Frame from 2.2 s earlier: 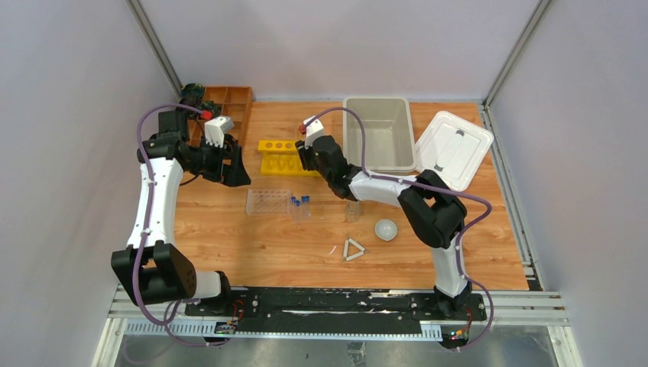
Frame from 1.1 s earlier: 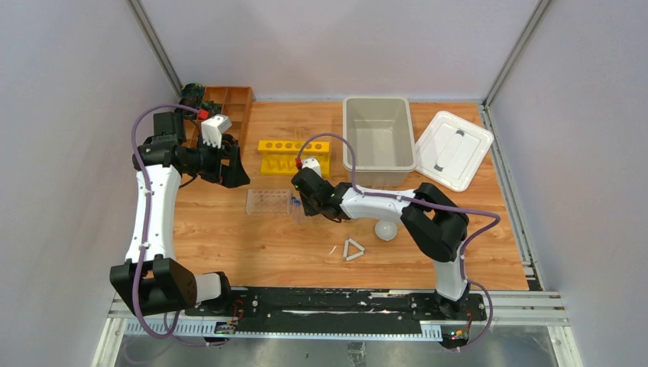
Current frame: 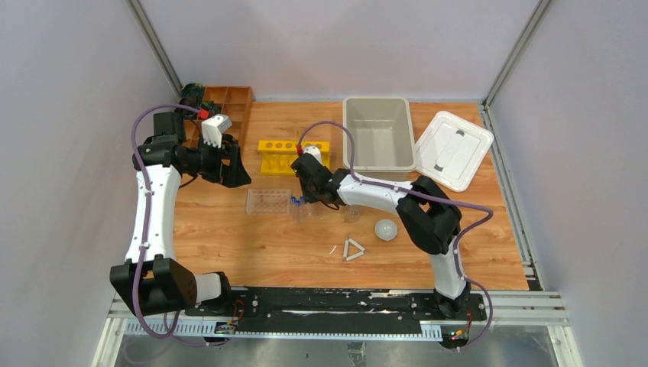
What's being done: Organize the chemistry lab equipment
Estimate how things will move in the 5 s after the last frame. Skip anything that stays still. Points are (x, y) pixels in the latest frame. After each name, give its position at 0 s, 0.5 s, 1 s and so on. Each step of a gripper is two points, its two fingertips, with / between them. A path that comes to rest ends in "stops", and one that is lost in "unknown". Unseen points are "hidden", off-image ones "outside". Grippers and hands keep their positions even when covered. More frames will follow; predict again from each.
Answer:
blue-capped test tube: (309, 207) (310, 206) (310, 206) (310, 206) (309, 206) (299, 181) (261, 163) (250, 160) (250, 160) hidden hidden
robot's left gripper: (229, 171)/(251, 179) (232, 170)/(253, 179) (233, 170)/(254, 179) (233, 170)/(253, 179) (233, 170)/(253, 179) (235, 171)/(255, 180) (247, 174)/(260, 182) (253, 174)/(260, 179) (256, 177)/(258, 178) (250, 178)/(253, 180) (250, 181)/(252, 183)
robot's right gripper: (309, 194)/(309, 194) (291, 162)/(294, 161) (307, 198)/(313, 196) (309, 206)/(316, 204) (307, 200)/(311, 199) (302, 182)/(302, 182) (253, 153)/(253, 153) (247, 153)/(247, 153) (245, 155)/(250, 154) (241, 151)/(253, 148) (242, 158)/(247, 157)

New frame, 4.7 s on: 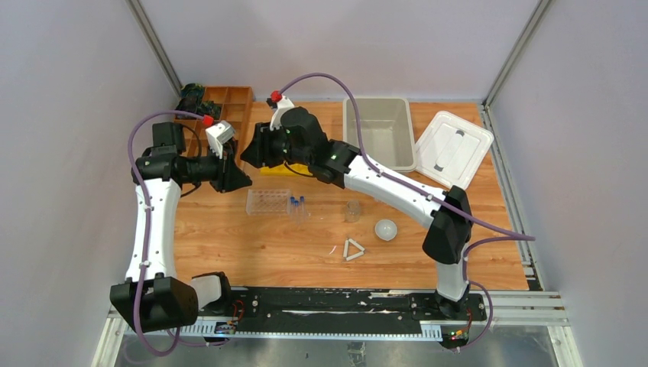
robot's left gripper: (250, 179)/(252, 181) (244, 177)/(257, 188) (223, 174)/(245, 177) (213, 173)/(237, 174) (208, 175)/(231, 173) stops
robot's right gripper: (242, 156)/(252, 154) (245, 158)/(246, 157) (271, 172)/(273, 171) (256, 180)/(257, 179) (250, 182)/(251, 181) (247, 181)/(248, 180) (249, 187)/(250, 186) (248, 193)/(255, 185) (276, 183)/(282, 180) (299, 205)/(304, 204) (303, 204)/(308, 203)

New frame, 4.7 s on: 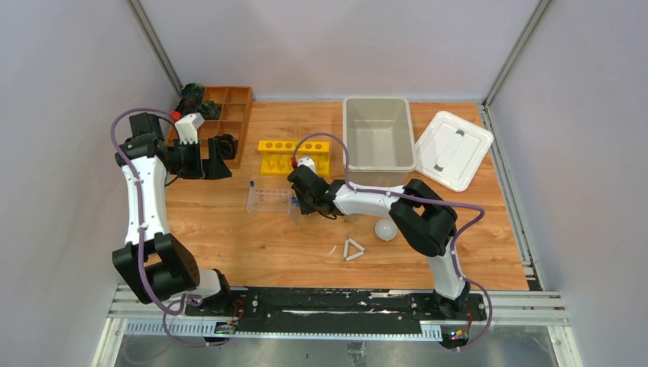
blue-capped test tube: (303, 208) (304, 208) (306, 202) (270, 180) (247, 167) hidden hidden hidden (256, 197) (252, 200) (249, 201)
robot's left gripper: (208, 173)/(231, 173) (208, 173)/(232, 173) (215, 173)/(237, 175) (237, 177)/(251, 180) (246, 177)/(251, 179) (246, 179)/(248, 180) (246, 183)/(248, 185) (236, 181)/(254, 190) (216, 172)/(237, 172) (210, 174)/(233, 173) (211, 175)/(233, 175)
robot's right gripper: (302, 206)/(306, 204) (303, 201)/(307, 199) (300, 186)/(300, 186) (255, 159)/(255, 159) (241, 159)/(241, 159) (236, 163)/(245, 161) (238, 166)/(244, 164) (254, 169)/(255, 168) (260, 182)/(260, 182) (244, 195)/(244, 194) (243, 193)/(244, 192)

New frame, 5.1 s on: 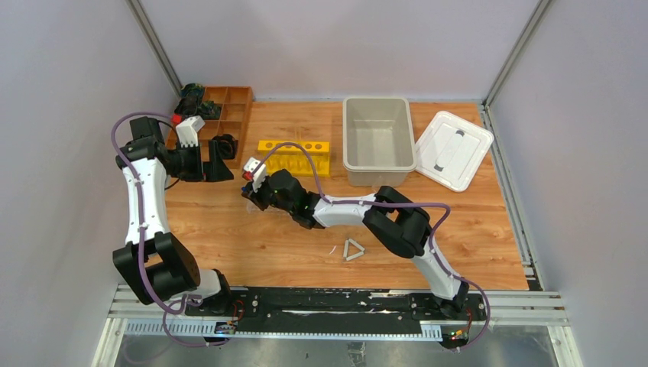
blue-capped test tube: hidden hidden hidden hidden hidden hidden hidden (299, 211) (302, 210) (305, 208) (296, 193)
robot's right gripper: (243, 192)/(244, 191) (246, 194)/(247, 194) (246, 194)/(247, 194) (247, 196)/(247, 195) (249, 200)/(249, 199) (251, 208)/(259, 197) (274, 186)/(282, 181) (301, 206)/(308, 203) (296, 206)/(303, 204) (303, 205)/(305, 204) (302, 186)/(302, 186)

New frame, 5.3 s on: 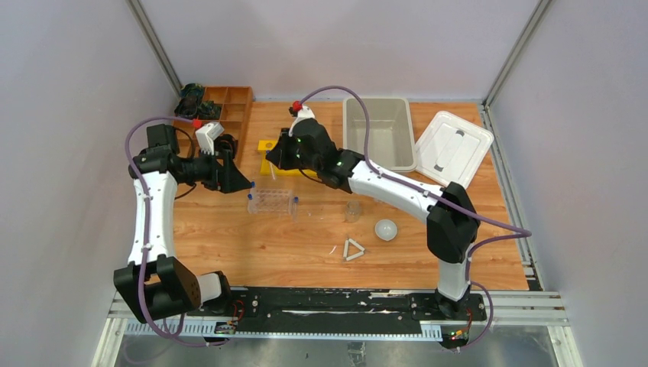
blue-capped test tube: (271, 168) (246, 171) (248, 171) hidden hidden hidden (269, 189) (267, 190) stops
robot's left gripper: (237, 179)/(252, 183) (248, 183)/(256, 185) (250, 185)/(252, 186) (253, 187)/(254, 188) (252, 188)/(254, 189) (237, 176)/(255, 183) (221, 175)/(243, 177) stops
robot's right gripper: (268, 157)/(269, 157) (241, 163)/(241, 163) (239, 169)/(251, 166) (240, 160)/(248, 159) (243, 165)/(247, 164) (261, 165)/(262, 165) (266, 176)/(266, 175) (261, 186)/(262, 186) (259, 185)/(260, 184) (259, 184)/(260, 184) (262, 189)/(264, 187)

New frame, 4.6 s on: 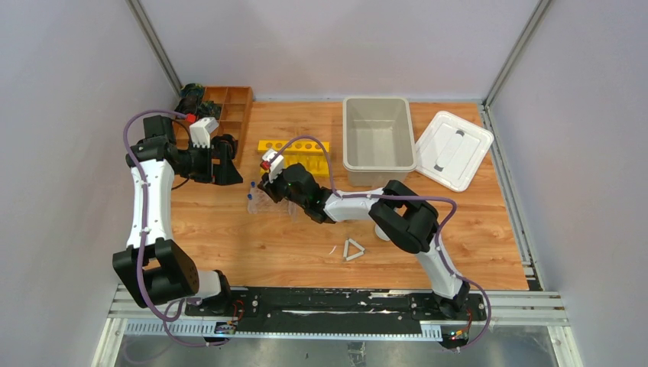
blue-capped test tube: (294, 209) (294, 209) (294, 209) (294, 209) (294, 209) (295, 209) (294, 203) (277, 176) (256, 166) (251, 165) (251, 166)
robot's left gripper: (221, 176)/(242, 179) (220, 176)/(242, 179) (220, 176)/(242, 179) (220, 175)/(242, 178) (220, 175)/(242, 178) (220, 175)/(242, 178) (220, 175)/(242, 178) (235, 176)/(252, 181) (247, 178)/(257, 183) (251, 180)/(255, 182) (250, 181)/(253, 182)
robot's right gripper: (260, 184)/(260, 184) (261, 191)/(266, 186) (268, 186)/(275, 179) (294, 193)/(302, 190) (296, 202)/(304, 199) (294, 203)/(302, 201) (301, 200)/(301, 200) (282, 161)/(282, 161) (250, 157)/(250, 157) (246, 158)/(246, 158) (242, 164)/(252, 162)

